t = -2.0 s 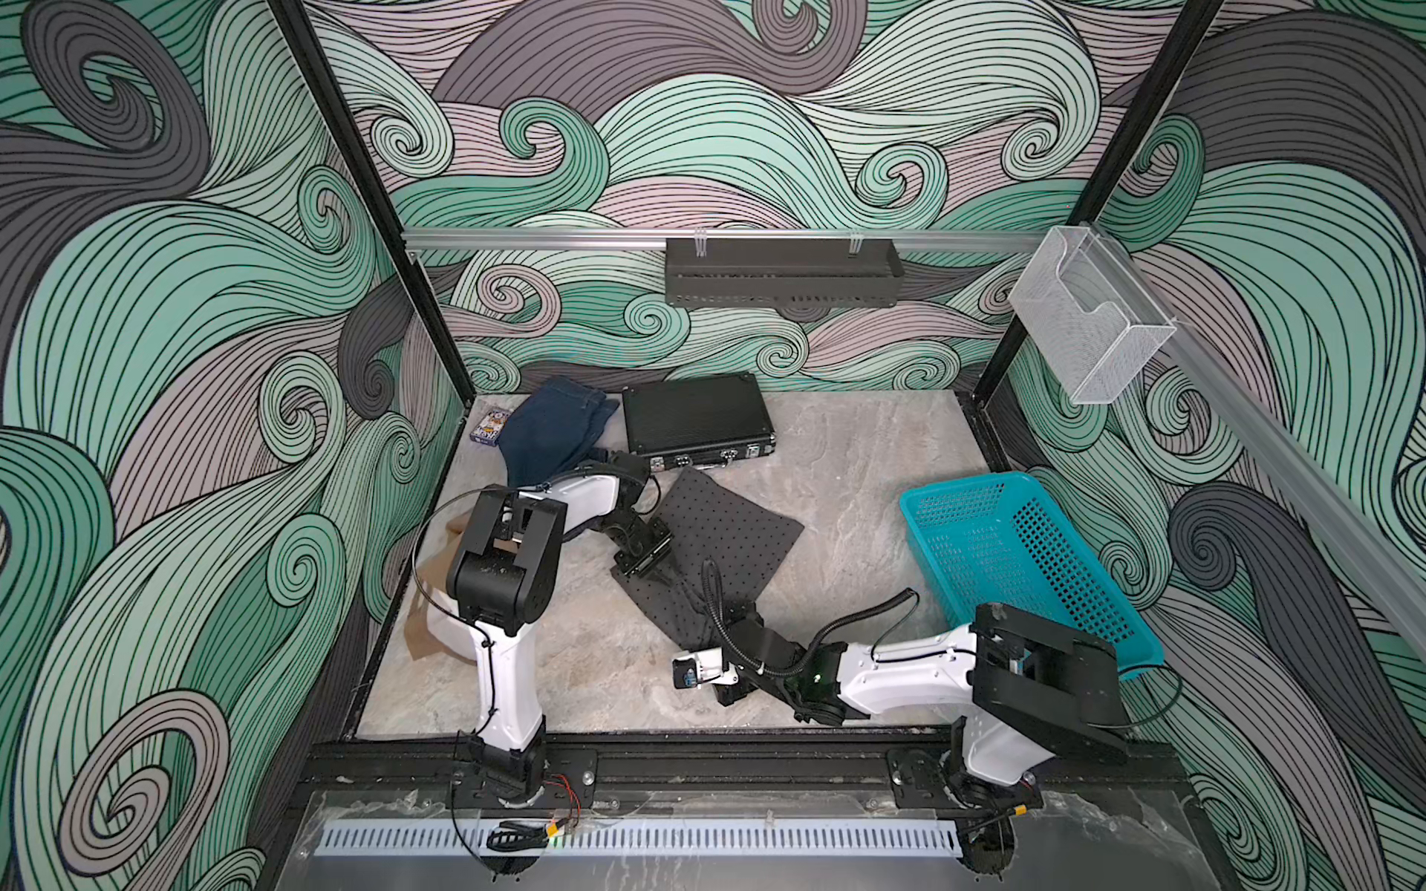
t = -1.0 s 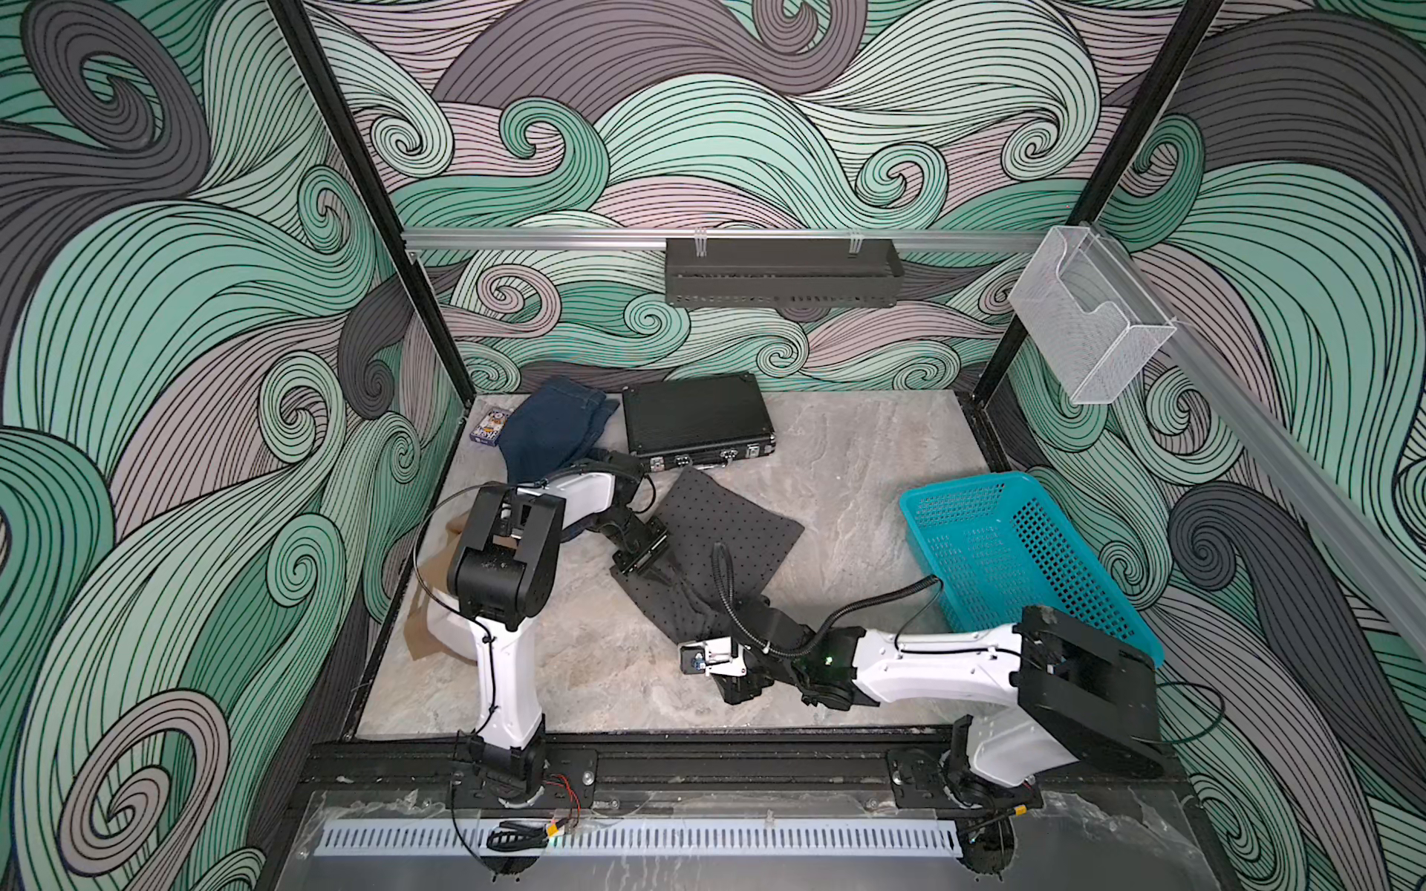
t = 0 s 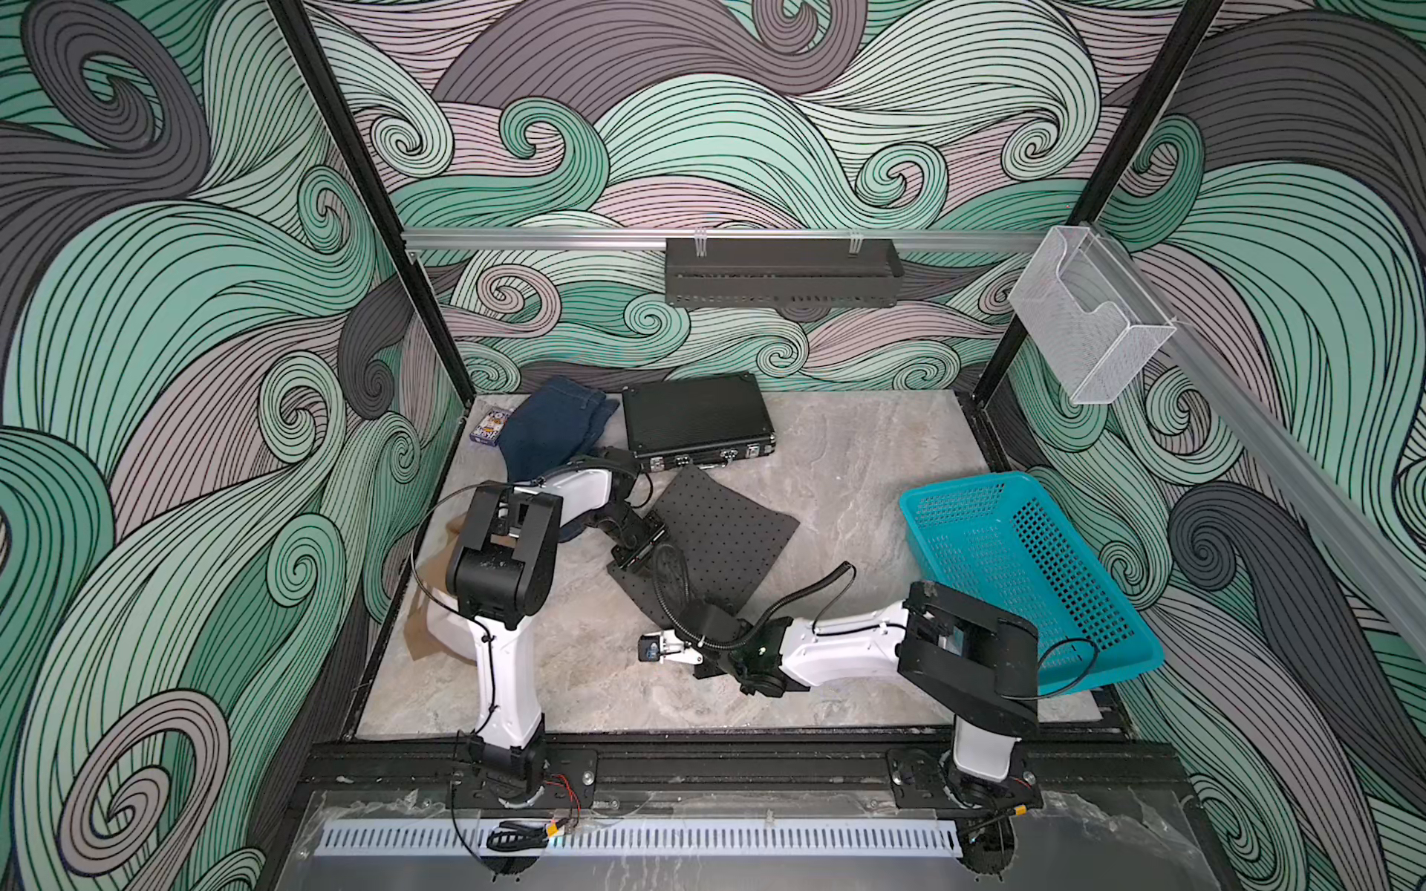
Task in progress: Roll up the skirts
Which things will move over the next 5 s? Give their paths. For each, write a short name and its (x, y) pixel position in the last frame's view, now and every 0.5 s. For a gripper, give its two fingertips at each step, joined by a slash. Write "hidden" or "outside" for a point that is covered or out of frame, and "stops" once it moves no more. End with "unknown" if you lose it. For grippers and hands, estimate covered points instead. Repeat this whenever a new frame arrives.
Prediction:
left gripper: (624, 566)/(664, 541) (604, 530)/(646, 488) (624, 615)/(655, 564) (624, 581)/(662, 558) (626, 553)/(669, 547) (621, 547)/(665, 537) (621, 555)/(664, 541) (647, 556)/(691, 541) (657, 555)/(702, 540) stops
right gripper: (693, 653)/(700, 617) (713, 646)/(724, 610) (709, 621)/(720, 604) (707, 617)/(717, 601) (710, 616)/(719, 600) (714, 617)/(723, 601) (715, 616)/(724, 600) (720, 614)/(729, 598) (745, 618)/(746, 594) (737, 657)/(742, 623) (721, 662)/(729, 627)

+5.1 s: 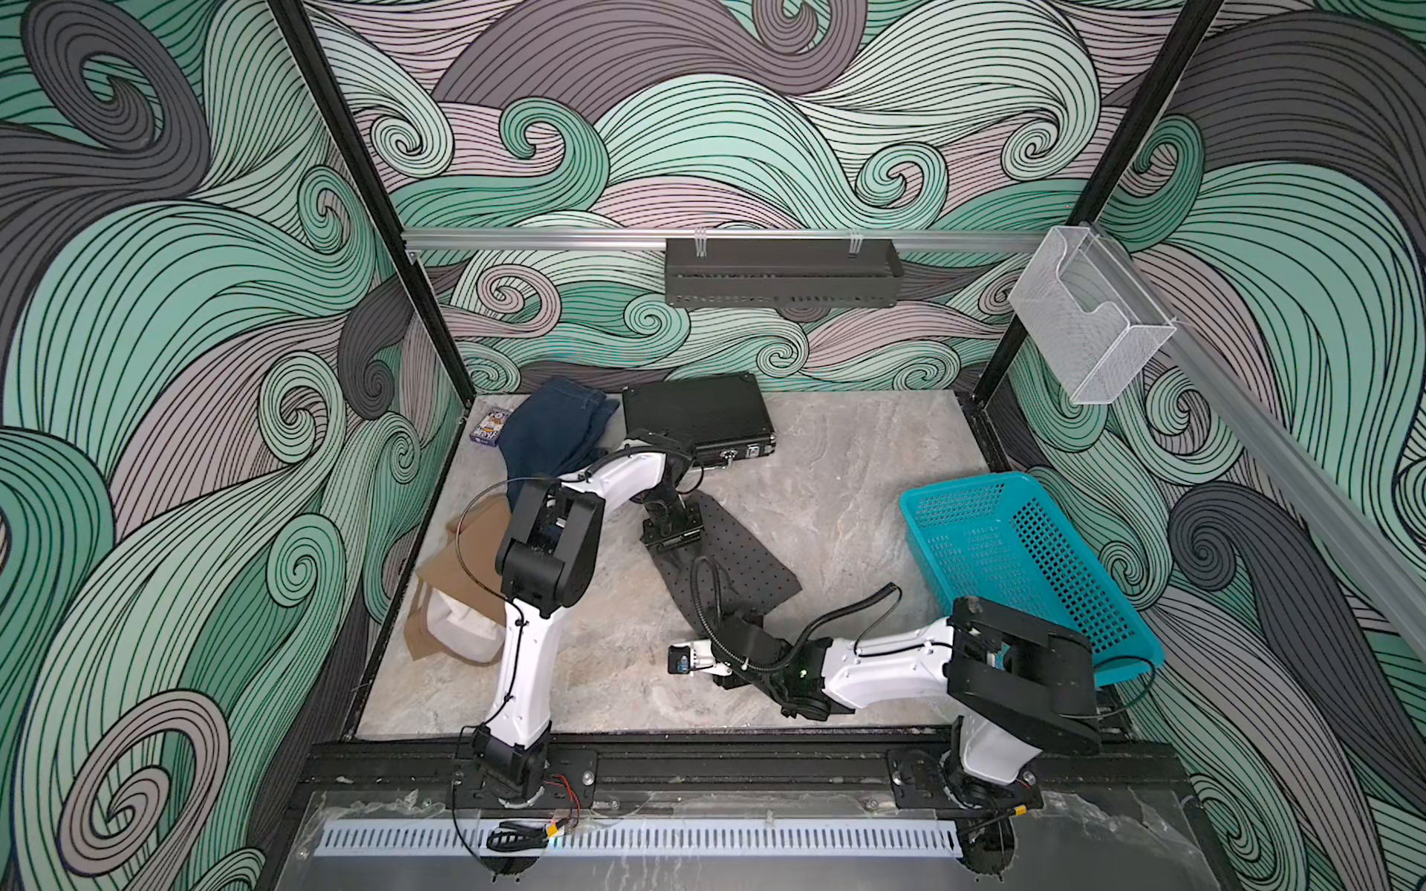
dark grey dotted skirt: (720, 570) (703, 563) (714, 556) (712, 559) (704, 564) (692, 582) (686, 592) (692, 591) stops
left gripper: (657, 552)/(702, 537) (633, 541)/(674, 516) (614, 569)/(651, 519) (616, 566)/(654, 527) (624, 552)/(664, 535) (614, 558)/(656, 539) (608, 563)/(652, 543) (623, 567)/(670, 549) (644, 569)/(693, 556) stops
right gripper: (717, 662)/(726, 626) (723, 654)/(732, 620) (726, 624)/(735, 601) (730, 612)/(737, 594) (735, 606)/(740, 590) (738, 613)/(744, 597) (741, 615)/(747, 600) (744, 611)/(750, 595) (755, 605)/(761, 589) (750, 597)/(759, 584) (725, 594)/(740, 587)

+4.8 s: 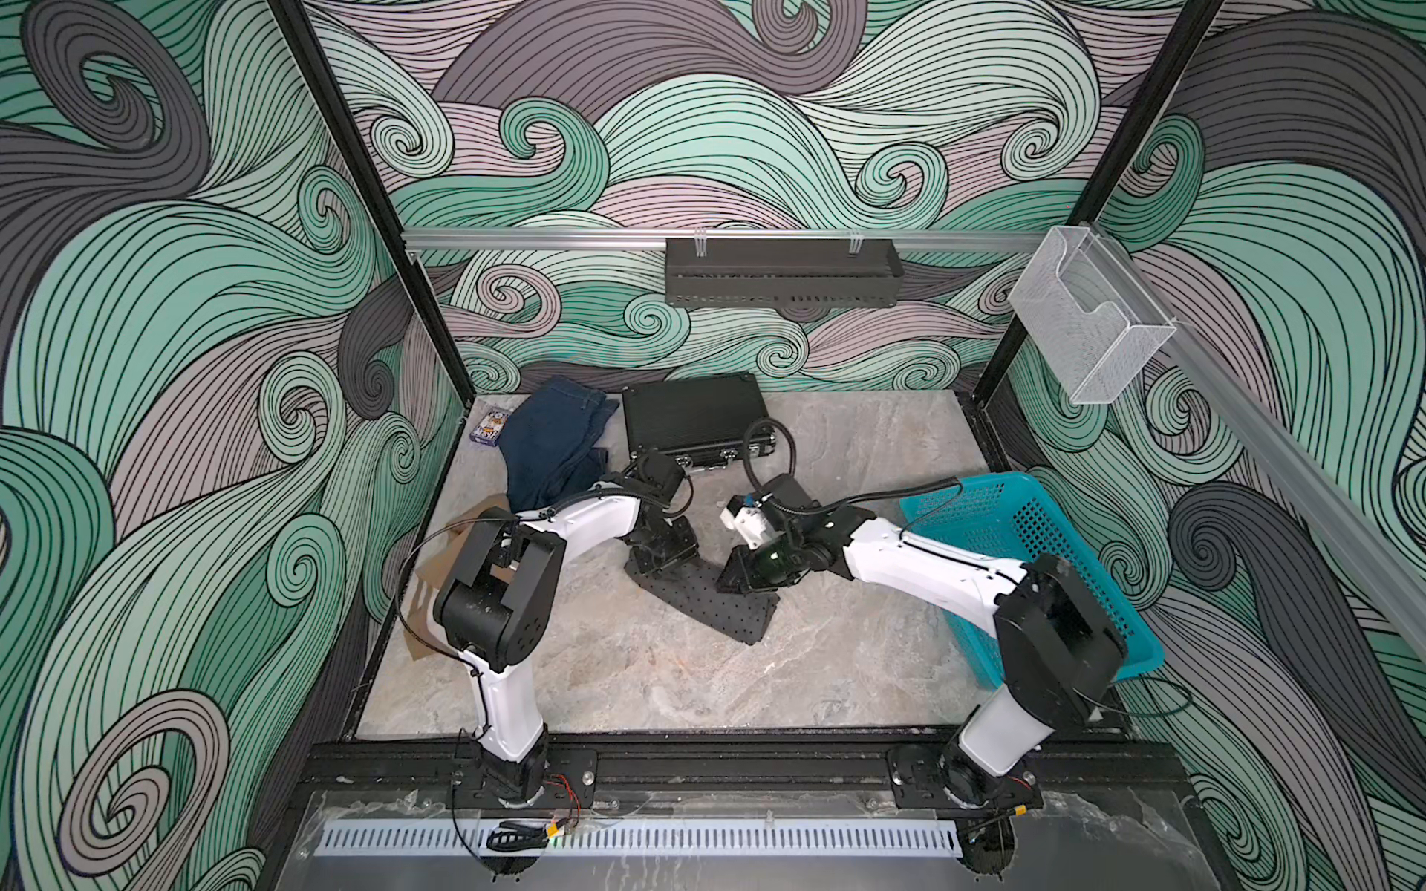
dark grey dotted skirt: (700, 593) (700, 584) (684, 577) (694, 578) (709, 574) (734, 561) (746, 558) (753, 555) (758, 554) (791, 511) (980, 486)
left gripper: (644, 570)/(693, 557) (646, 566)/(686, 544) (606, 564)/(639, 535) (616, 593)/(652, 549) (638, 601)/(673, 558) (672, 581)/(701, 552) (686, 571)/(718, 545) (700, 561)/(733, 536) (667, 545)/(708, 517) (616, 568)/(670, 553) (628, 588)/(691, 593)
right gripper: (722, 590)/(738, 584) (729, 599)/(744, 593) (724, 595)/(738, 590) (724, 595)/(738, 589) (724, 593)/(738, 585) (738, 570)/(747, 554) (746, 562)/(755, 546) (753, 562)/(761, 548) (759, 571)/(765, 557) (791, 525)/(794, 512) (965, 503)/(974, 488)

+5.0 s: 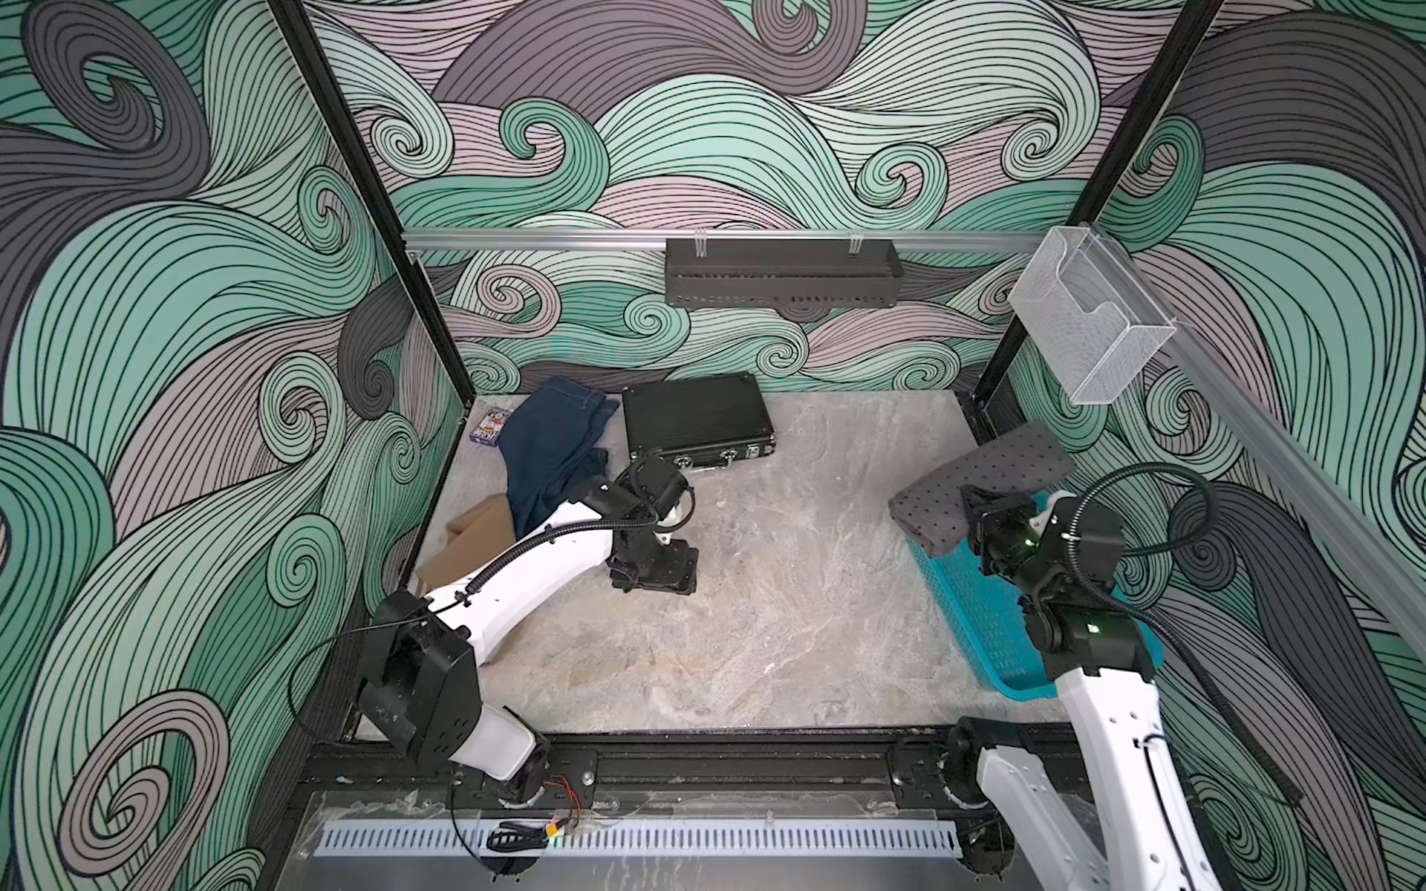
dark grey dotted skirt: (980, 486) (996, 543) (976, 530) (963, 510) stops
blue denim skirt: (555, 454) (555, 454) (555, 454) (555, 454) (555, 454) (555, 454) (555, 454) (555, 454) (555, 443) (675, 540) (710, 617)
teal plastic basket: (1027, 579) (1027, 579) (1027, 579) (1019, 549) stops
left gripper: (628, 588)/(691, 593) (644, 598)/(704, 608) (646, 601)/(706, 610) (645, 600)/(705, 610) (644, 599)/(704, 610) (639, 597)/(700, 608) (535, 546)/(584, 508) (541, 486)/(570, 457) (535, 428)/(548, 419) (657, 480)/(669, 469) (642, 568)/(661, 539)
right gripper: (965, 503)/(974, 488) (977, 556)/(985, 539) (960, 548)/(965, 528) (950, 530)/(955, 510) (965, 528)/(969, 506) (985, 528)/(996, 495) (764, 586)/(755, 555) (753, 639)/(738, 608) (760, 630)/(744, 599) (808, 591)/(802, 557) (807, 597)/(807, 563)

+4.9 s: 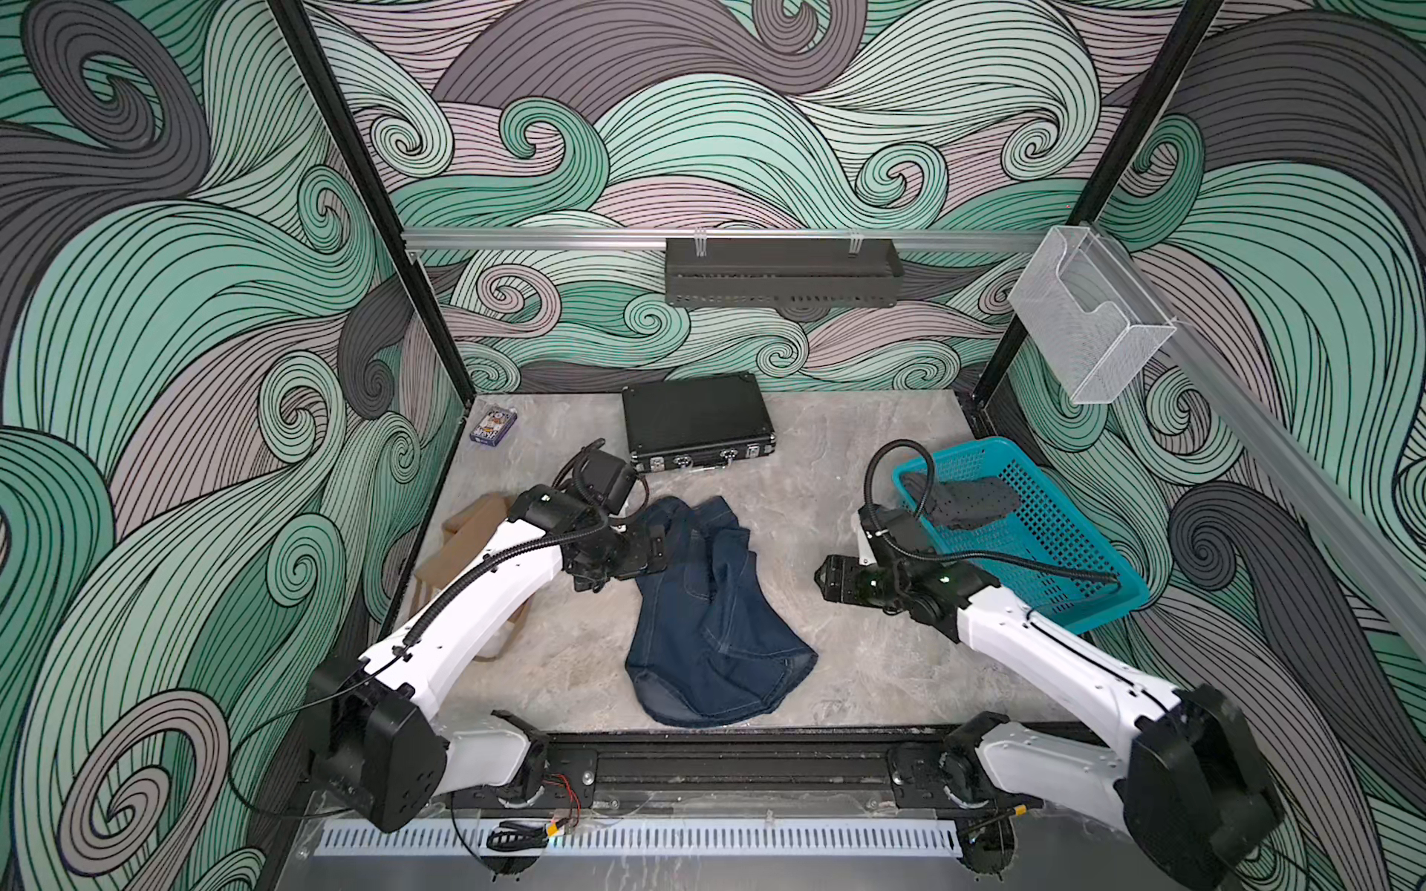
blue denim skirt: (711, 617) (709, 617) (709, 617) (744, 526) (729, 561) (729, 591) (729, 621) (729, 621) (731, 567) stops
left gripper: (653, 566)/(664, 539) (597, 575)/(648, 537) (644, 539)/(677, 523) (660, 472)/(666, 459) (593, 521)/(599, 506) (575, 558)/(602, 526) (557, 595)/(604, 546) (599, 539)/(646, 499) (624, 486)/(646, 463) (622, 479)/(631, 463) (577, 535)/(617, 490)
right gripper: (820, 597)/(820, 564) (757, 595)/(753, 559) (746, 572)/(744, 550) (838, 541)/(840, 526) (844, 550)/(847, 535) (843, 574)/(844, 556) (842, 597)/(842, 577) (804, 519)/(804, 495) (814, 525)/(813, 503) (802, 530)/(802, 512) (811, 530)/(813, 503)

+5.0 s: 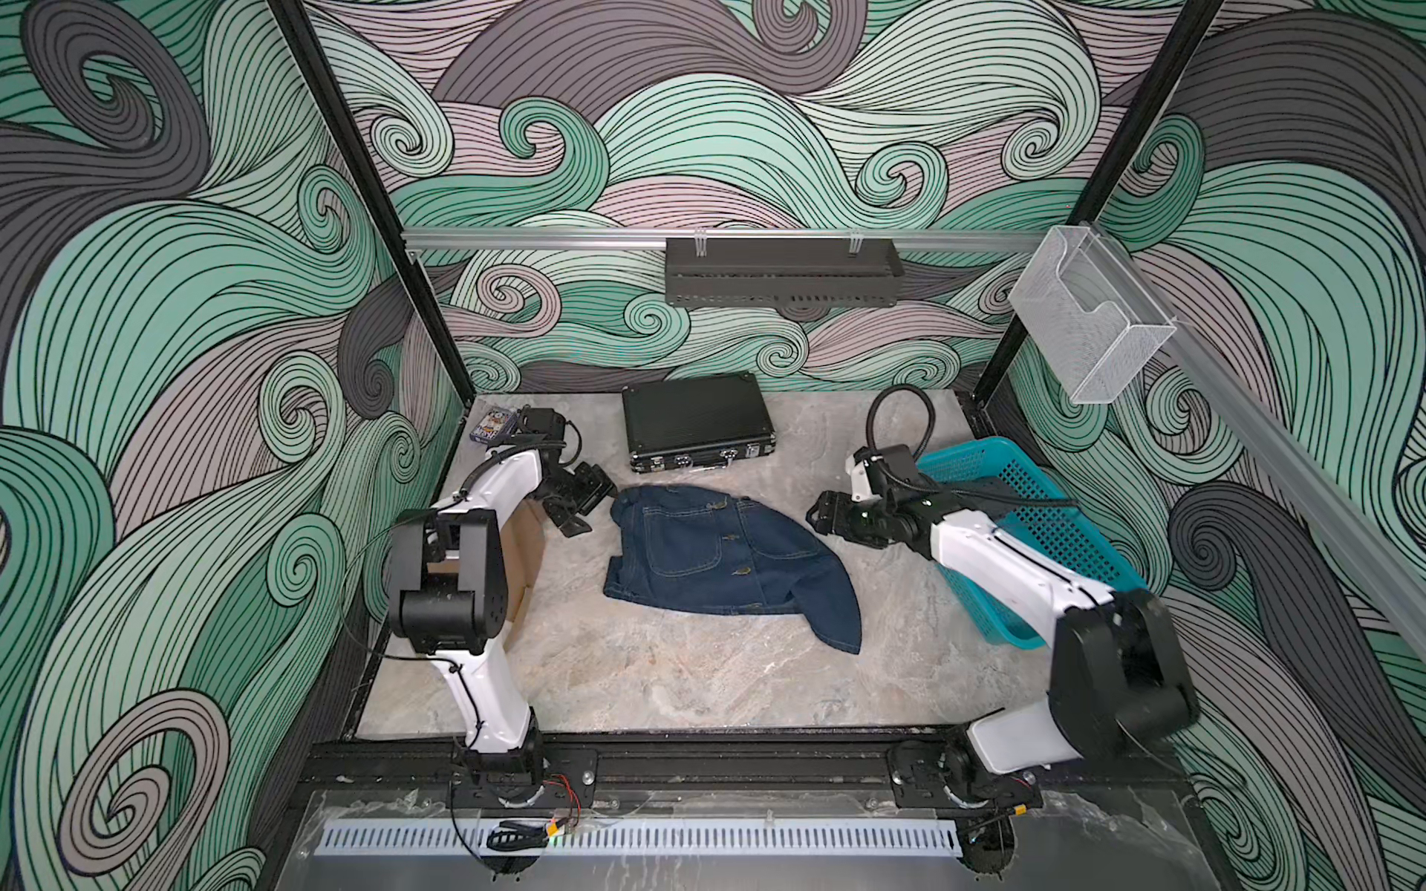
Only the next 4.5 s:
blue denim skirt: (733, 559) (729, 555) (724, 559) (730, 577) (748, 594) (761, 588) (769, 583) (769, 584) (781, 559) (802, 520)
left gripper: (577, 535)/(617, 490) (622, 496)/(641, 471) (682, 476)/(688, 462) (753, 503)/(758, 489) (787, 544)/(794, 528) (732, 569)/(740, 544) (658, 652)/(676, 612) (653, 684)/(666, 659) (658, 560)/(665, 548) (618, 477)/(621, 462)
right gripper: (811, 530)/(813, 503) (808, 540)/(810, 515) (816, 536)/(806, 505) (828, 515)/(801, 479) (811, 511)/(799, 490) (818, 506)/(818, 493) (839, 502)/(840, 487) (844, 503)/(847, 488) (864, 491)/(865, 475) (956, 493)/(956, 472)

